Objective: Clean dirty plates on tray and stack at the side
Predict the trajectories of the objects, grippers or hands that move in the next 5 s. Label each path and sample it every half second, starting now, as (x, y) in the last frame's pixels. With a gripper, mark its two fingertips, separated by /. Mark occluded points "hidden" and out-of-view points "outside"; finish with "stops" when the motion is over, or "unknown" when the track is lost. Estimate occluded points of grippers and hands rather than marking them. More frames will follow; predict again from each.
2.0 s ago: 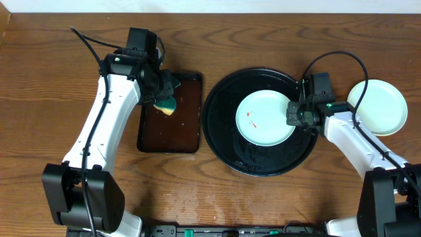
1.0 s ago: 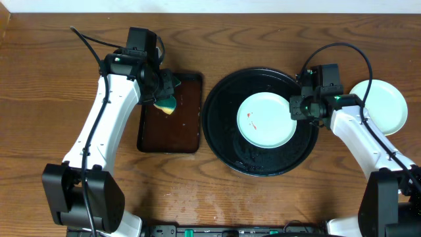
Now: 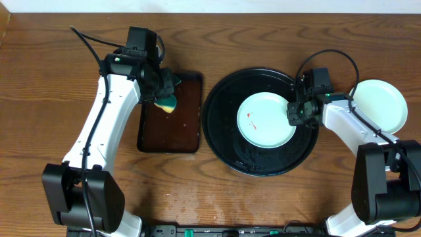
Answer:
green and yellow sponge: (167, 94) (167, 94) (168, 92) (168, 92) (169, 93) (169, 90) (171, 90) (173, 90) (182, 88) (216, 95) (242, 106)
robot's left gripper: (170, 83)/(172, 83) (170, 83)/(172, 83) (171, 80)/(173, 80) (171, 80)/(173, 80) (172, 83)/(174, 82) (173, 78)/(174, 77) (179, 79)/(181, 79) (178, 79)/(180, 78) (182, 76)/(183, 75) (221, 84)/(223, 84) (247, 95)/(249, 95)
robot's right gripper: (295, 115)/(297, 115) (295, 118)/(296, 118) (294, 115)/(294, 115) (292, 118)/(304, 120) (296, 113)/(300, 113) (296, 113)/(296, 113) stops

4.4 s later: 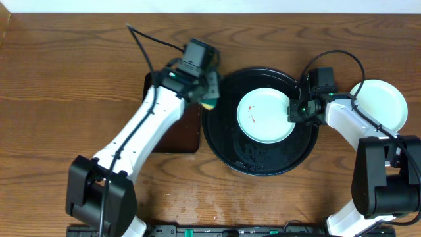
green and yellow sponge: (209, 92) (241, 106) (245, 107) (248, 109) (251, 111) (259, 116) (268, 118) (217, 83) (171, 104) (168, 108) (168, 109)
robot's left gripper: (213, 81)/(215, 80) (245, 96)/(247, 96) (250, 94)/(252, 94) (252, 101)/(254, 101) (255, 105)/(257, 105) (264, 112)/(266, 113) (277, 116)/(278, 116) (220, 77)/(222, 76) (171, 97)/(173, 97) (170, 101)/(172, 101) (170, 101)/(172, 100)

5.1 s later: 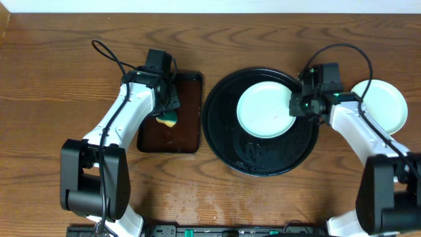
pale green plate: (266, 109) (272, 93) (261, 94) (256, 85) (254, 84) (252, 83) (267, 85) (313, 83) (361, 90) (378, 105) (379, 104)
robot's right gripper: (296, 103)/(296, 103) (305, 86)/(305, 86) (288, 86)/(288, 86) (274, 79)/(274, 79) (279, 76)/(279, 76) (270, 80)/(270, 80) (288, 84)/(288, 84) (346, 85)/(346, 85) (400, 104)/(400, 104) (411, 121)/(411, 121) (404, 121)/(404, 121)

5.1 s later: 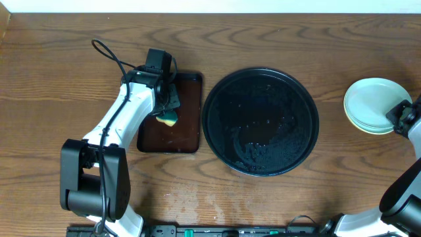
robot's left gripper: (170, 100)/(172, 100) (171, 97)/(173, 97) (171, 97)/(173, 96) (172, 94)/(173, 94) (172, 96)/(174, 96) (168, 96)/(178, 95) (162, 97)/(184, 94) stops
robot's right gripper: (404, 120)/(404, 120) (404, 115)/(408, 119) (382, 102)/(394, 110) (371, 99)/(384, 106) (363, 96)/(377, 103) (352, 92)/(373, 101) (348, 93)/(373, 105) (348, 93)/(373, 105) (348, 93)/(373, 105) (359, 72)/(393, 80) (338, 86)/(383, 82)

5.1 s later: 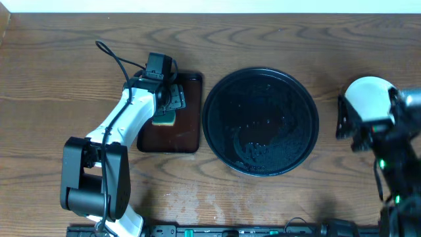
robot's left gripper: (162, 98)/(185, 94) (162, 98)/(185, 94) (162, 98)/(185, 94) (162, 98)/(185, 94) (162, 98)/(185, 94) (162, 98)/(185, 94) (162, 98)/(185, 94) (162, 98)/(185, 94) (134, 61)/(164, 56) (94, 122)/(123, 112) (83, 124)/(113, 119)
robot's right gripper: (341, 93)/(388, 88) (328, 127)/(374, 119) (318, 131)/(361, 123) (305, 136)/(341, 130) stops

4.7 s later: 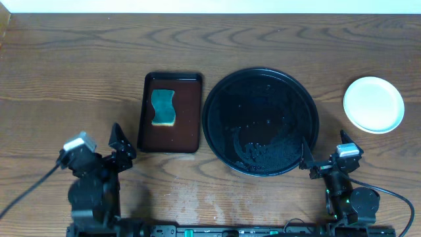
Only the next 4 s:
robot's left gripper: (91, 128)/(120, 119) (88, 124)/(118, 121) (100, 124)/(126, 121) (115, 133)/(140, 128) stops

